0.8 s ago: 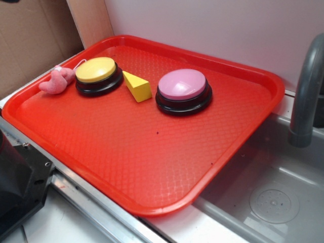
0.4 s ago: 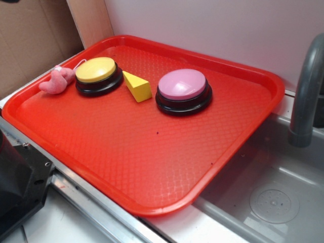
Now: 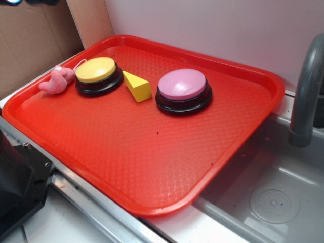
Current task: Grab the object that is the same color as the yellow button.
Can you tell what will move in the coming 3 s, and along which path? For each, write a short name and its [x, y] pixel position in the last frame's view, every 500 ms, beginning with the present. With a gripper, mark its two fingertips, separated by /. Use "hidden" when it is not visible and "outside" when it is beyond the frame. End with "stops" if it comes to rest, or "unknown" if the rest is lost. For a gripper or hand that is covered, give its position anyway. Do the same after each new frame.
yellow triangular block: [138, 86] [138, 86] [138, 86] [138, 86] [141, 86] [141, 80] [130, 65]
robot's right gripper: [21, 6]/[52, 3] [71, 21]/[111, 3] [109, 49]/[147, 29] [124, 81]/[156, 63] [134, 96]/[164, 79] [137, 93]/[155, 82] [124, 73]/[146, 64]

